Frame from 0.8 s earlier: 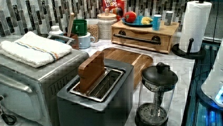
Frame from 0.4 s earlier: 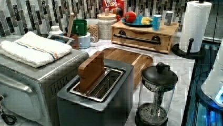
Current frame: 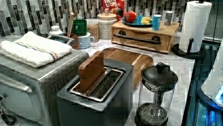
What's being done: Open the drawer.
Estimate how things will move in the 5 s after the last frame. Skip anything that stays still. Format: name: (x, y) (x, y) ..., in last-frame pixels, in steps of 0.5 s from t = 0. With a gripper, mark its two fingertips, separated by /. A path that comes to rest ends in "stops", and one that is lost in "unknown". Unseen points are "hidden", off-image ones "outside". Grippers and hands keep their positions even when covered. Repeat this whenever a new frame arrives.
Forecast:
black robot gripper: outside outside (121, 9)/(134, 10) (121, 13)/(134, 12) (122, 17)/(133, 14) (123, 23)/(133, 18) (126, 35)/(136, 30) (127, 40)/(137, 36) (126, 46)/(136, 41) (125, 47)/(135, 42) (123, 48)/(134, 44)

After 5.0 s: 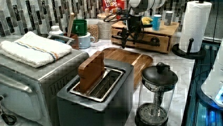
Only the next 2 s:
wooden drawer with black handle: (143, 37) (140, 40) (137, 44) (136, 45) (134, 47)
black robot gripper: (123, 48)/(134, 44) (117, 53)/(128, 49) (113, 58)/(126, 53) (109, 60)/(123, 55) (106, 62)/(121, 57)

